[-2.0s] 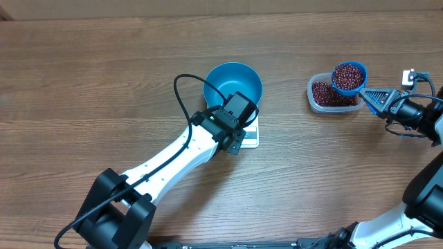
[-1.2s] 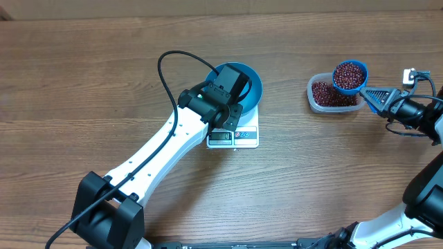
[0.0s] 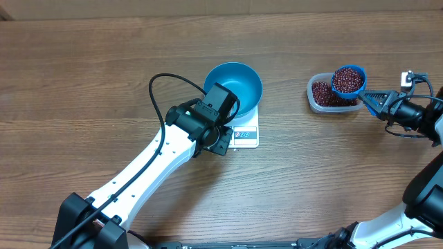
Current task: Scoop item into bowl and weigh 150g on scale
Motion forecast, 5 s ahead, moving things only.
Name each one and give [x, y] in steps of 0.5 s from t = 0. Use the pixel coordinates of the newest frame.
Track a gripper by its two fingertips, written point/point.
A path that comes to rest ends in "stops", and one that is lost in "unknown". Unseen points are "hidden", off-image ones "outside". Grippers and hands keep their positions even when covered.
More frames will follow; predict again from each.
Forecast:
blue measuring scoop: [352, 84] [351, 87] [354, 85] [357, 78] [304, 71] [258, 67] [246, 68] [240, 72] [237, 72] [235, 69] [236, 64]
robot's right gripper: [359, 95]/[359, 95] [358, 97]/[358, 97] [363, 94]/[363, 94] [367, 87]/[367, 87] [313, 78]/[313, 78] [265, 74]/[265, 74] [259, 73]/[259, 73] [251, 78]/[251, 78] [251, 66]/[251, 66] [244, 72]/[244, 72] [246, 69]/[246, 69]

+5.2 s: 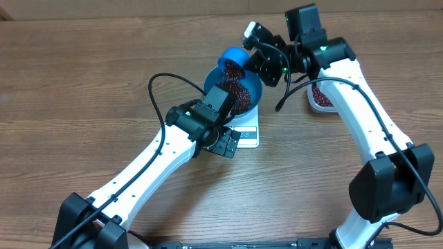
blue measuring scoop: [236, 62] [239, 62] [239, 63] [237, 64] [235, 65] [235, 58] [275, 56] [323, 58] [345, 93] [338, 94] [343, 91]
robot's right gripper: [247, 64]/[247, 64] [251, 67]/[251, 67] [245, 70]/[245, 70] [245, 70]/[245, 70] [244, 67]/[244, 67] [245, 63]/[245, 63] [270, 42]/[270, 42] [333, 56]/[333, 56] [343, 91]/[343, 91] [331, 95]/[331, 95] [347, 91]/[347, 91]

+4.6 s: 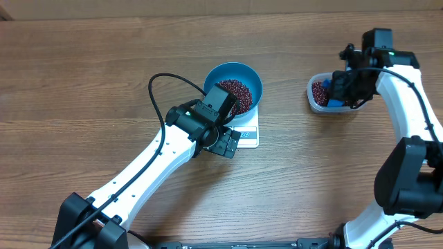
blue measuring scoop: [336, 94] [346, 90] [341, 79] [300, 66] [256, 62] [245, 61] stops
robot's right gripper: [334, 95]/[334, 95] [353, 91]/[353, 91] [354, 81]/[354, 81] [316, 68]/[316, 68] [266, 64]/[266, 64] [256, 53]/[256, 53] [251, 62]/[251, 62] [248, 64]/[248, 64] [248, 65]/[248, 65] [254, 63]/[254, 63] [253, 64]/[253, 64]

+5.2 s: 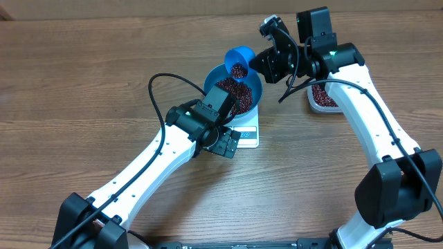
blue measuring scoop: [242, 62] [262, 58] [315, 54] [344, 61] [359, 68] [353, 74] [345, 75] [338, 74] [345, 86] [343, 88] [341, 90]
robot's right gripper: [253, 64]/[253, 64] [270, 56]/[270, 56] [342, 60]/[342, 60] [365, 75]/[365, 75] [356, 68]/[356, 68] [352, 72]/[352, 72] [346, 72]/[346, 72] [339, 74]/[339, 74] [345, 83]/[345, 83] [343, 84]/[343, 84] [342, 87]/[342, 87]

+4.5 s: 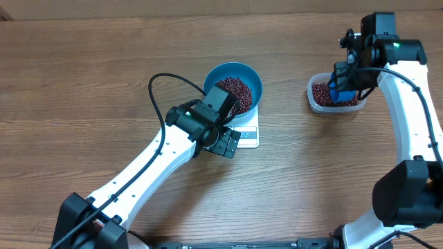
blue measuring scoop: [343, 88] [341, 90] [339, 93] [339, 91] [340, 77] [299, 64] [254, 72] [235, 78] [234, 81] [233, 86] [231, 91]
robot's right gripper: [343, 84]/[343, 84] [342, 87]/[342, 87] [339, 91]/[340, 91] [339, 92]/[339, 92] [345, 76]/[345, 76] [302, 66]/[302, 66] [263, 77]/[263, 77] [244, 80]/[244, 80] [244, 86]/[244, 86] [243, 92]/[243, 92] [240, 96]/[240, 96]

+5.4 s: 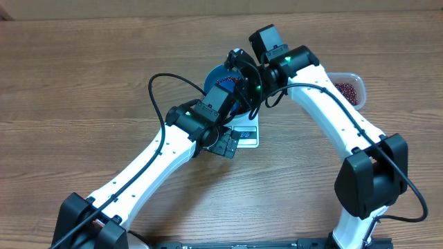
blue measuring scoop: [229, 95] [233, 85] [233, 83] [233, 81] [234, 80] [236, 79] [236, 79] [235, 78] [235, 80] [232, 85] [227, 89]
robot's right gripper: [237, 97]/[237, 97] [245, 86]/[245, 86] [244, 82]/[244, 82] [245, 82]/[245, 82] [245, 81]/[245, 81] [248, 81]/[248, 81] [243, 86]/[243, 86] [246, 81]/[246, 81] [246, 85]/[246, 85] [242, 92]/[242, 92] [237, 95]/[237, 95]

